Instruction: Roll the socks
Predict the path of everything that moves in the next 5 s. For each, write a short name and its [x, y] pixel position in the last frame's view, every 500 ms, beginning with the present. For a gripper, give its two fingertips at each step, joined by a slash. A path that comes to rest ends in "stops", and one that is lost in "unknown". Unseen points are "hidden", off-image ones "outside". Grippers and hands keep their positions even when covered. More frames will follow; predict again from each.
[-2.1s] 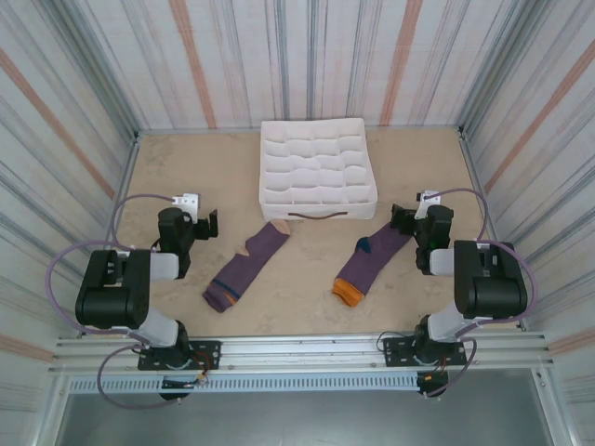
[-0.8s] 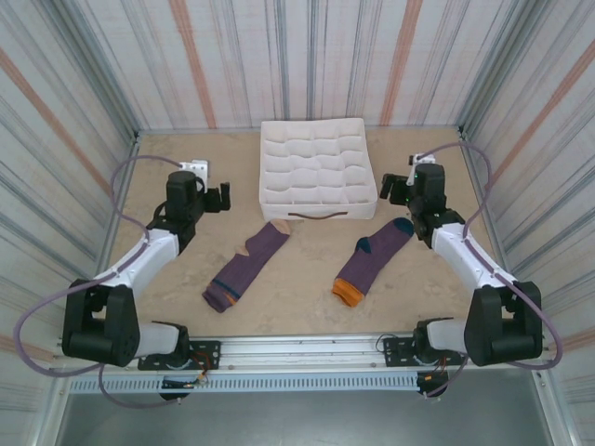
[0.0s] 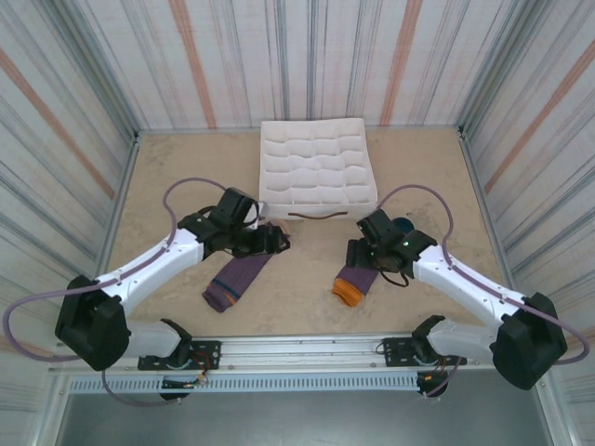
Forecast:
purple sock with orange cuff: [371, 260] [358, 260] [345, 259] [340, 259] [339, 259] [339, 259] [339, 257] [340, 257] [340, 256] [342, 253] [344, 250]
robot's left gripper: [262, 249]/[288, 245] [276, 257]/[300, 250] [273, 258]/[297, 250] [275, 263]/[296, 251] [284, 289]/[302, 275] [298, 290]/[305, 284] [296, 295]/[303, 289] [301, 292]/[301, 292] [306, 286]/[307, 285] [309, 281]/[309, 281] [306, 279]/[309, 276]
robot's right gripper: [348, 256]/[378, 259] [338, 263]/[366, 267] [313, 264]/[340, 265] [306, 260]/[336, 260] [318, 273]/[350, 267] [320, 288]/[346, 279] [312, 300]/[336, 288] [304, 304]/[325, 290] [304, 302]/[322, 289] [312, 297]/[323, 290] [318, 290]/[318, 290]

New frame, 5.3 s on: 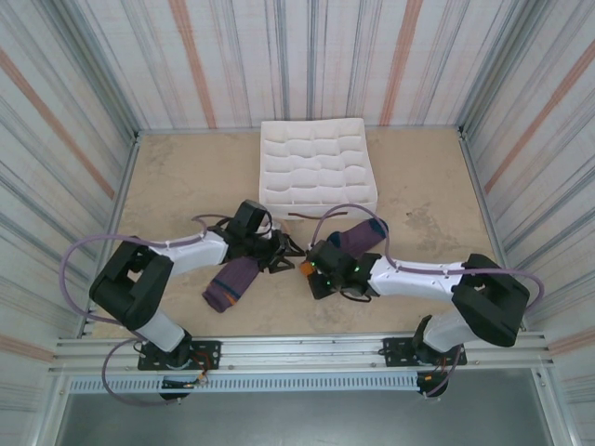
robot's left gripper: [295, 266]/[305, 255] [292, 268]/[303, 259] [297, 268]/[306, 262] [294, 268]/[303, 263] [301, 263]/[302, 262] [295, 264]/[296, 263] [294, 265]/[295, 264] [294, 264]/[295, 263] [293, 264]/[295, 263] [286, 257]/[301, 248] [281, 258]/[295, 246]
robot's right gripper: [314, 282]/[315, 282] [317, 278]/[317, 278] [309, 275]/[309, 275] [307, 272]/[308, 272] [307, 270]/[312, 271] [300, 276]/[323, 262] [292, 281]/[307, 265] [289, 276]/[299, 264] [297, 269]/[298, 267] [290, 269]/[292, 268] [296, 271]/[298, 270]

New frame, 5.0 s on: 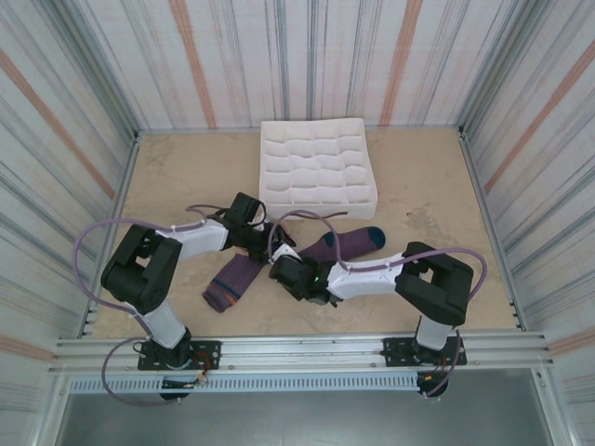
purple sock with orange cuff: [342, 247] [351, 244] [354, 247] [356, 248] [358, 248] [347, 250] [335, 251] [330, 252] [329, 253] [331, 252] [341, 248]
robot's left gripper: [281, 258]/[295, 245] [283, 251]/[295, 239] [288, 255]/[300, 245] [300, 260]/[312, 252] [306, 262]/[317, 257] [313, 256]/[313, 256] [292, 257]/[293, 256] [285, 263]/[286, 263] [284, 262]/[284, 262] [278, 264]/[286, 260] [274, 256]/[289, 244]
robot's right gripper: [297, 271]/[299, 269] [310, 266]/[312, 265] [315, 266]/[317, 266] [323, 266]/[324, 267] [322, 265]/[323, 265] [321, 262]/[323, 264] [308, 261]/[328, 257] [289, 286]/[304, 271] [290, 279]/[299, 267] [294, 274]/[295, 273] [306, 270]/[307, 268]

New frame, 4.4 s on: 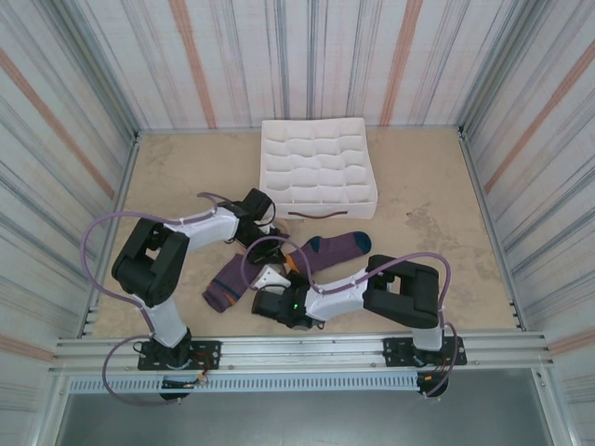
purple sock with orange cuff: [329, 253] [337, 248] [353, 247] [360, 249] [366, 251] [370, 252] [370, 252] [351, 246] [333, 244] [324, 247] [323, 249]
robot's left gripper: [283, 262]/[284, 261] [273, 258]/[288, 247] [275, 253]/[290, 242] [278, 254]/[293, 243] [297, 258]/[311, 249] [322, 255]/[334, 250] [331, 252]/[339, 249] [327, 247]/[328, 246] [292, 250]/[293, 249] [287, 255]/[288, 254] [287, 256]/[288, 255]
robot's right gripper: [293, 274]/[294, 273] [303, 270]/[305, 269] [322, 268]/[324, 267] [334, 267]/[335, 268] [343, 267]/[344, 268] [342, 264]/[343, 265] [342, 264]/[343, 265] [335, 257]/[340, 263] [303, 257]/[318, 255] [288, 277]/[303, 265] [291, 271]/[298, 263]

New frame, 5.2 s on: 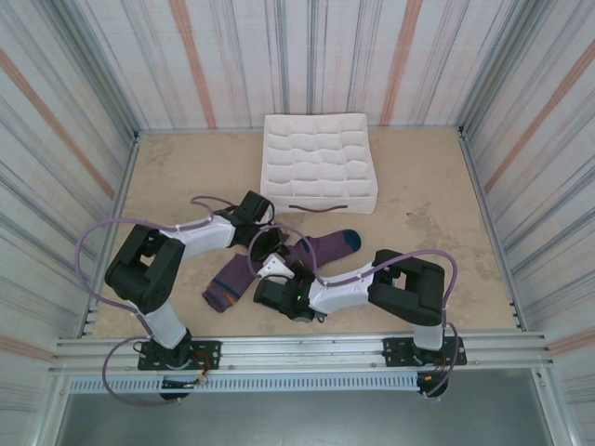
purple sock with orange cuff: [323, 249] [332, 244] [343, 246] [347, 250] [350, 248] [350, 247] [334, 248] [319, 249] [311, 251] [308, 250] [306, 257]
robot's left gripper: [286, 254]/[288, 253] [272, 247]/[286, 237] [271, 248]/[285, 238] [282, 250]/[295, 241] [309, 249]/[322, 244] [316, 248]/[326, 244] [311, 245]/[313, 244] [288, 252]/[289, 251] [285, 255]/[287, 254] [281, 252]/[284, 250] [274, 250]/[287, 239]
robot's right gripper: [295, 266]/[295, 266] [303, 260]/[304, 260] [320, 258]/[320, 258] [329, 259]/[329, 259] [330, 255]/[331, 256] [328, 254]/[329, 255] [325, 257]/[332, 260] [288, 271]/[302, 263] [283, 270]/[295, 259] [286, 261]/[286, 260] [276, 262]/[276, 261]

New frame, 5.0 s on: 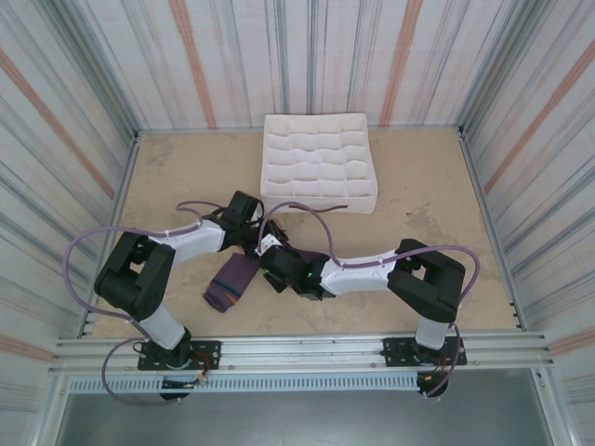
purple sock with orange cuff: [306, 257] [312, 253] [321, 249] [338, 249] [346, 252] [356, 257] [368, 263] [369, 264] [367, 263] [350, 261] [329, 258]
robot's left gripper: [274, 250]/[287, 239] [271, 252]/[284, 241] [271, 252]/[284, 242] [273, 251]/[286, 241] [275, 252]/[288, 242] [293, 247]/[306, 239] [319, 252]/[332, 247] [339, 254]/[352, 251] [350, 253]/[355, 252] [322, 246]/[324, 245] [305, 251]/[307, 250]
robot's right gripper: [275, 262]/[276, 261] [278, 262]/[278, 261] [301, 259]/[301, 259] [315, 254]/[316, 254] [327, 255]/[327, 255] [340, 258]/[340, 259] [353, 263]/[354, 263] [355, 264]/[356, 264] [354, 263]/[354, 263] [343, 253]/[352, 261] [333, 247]/[345, 253]

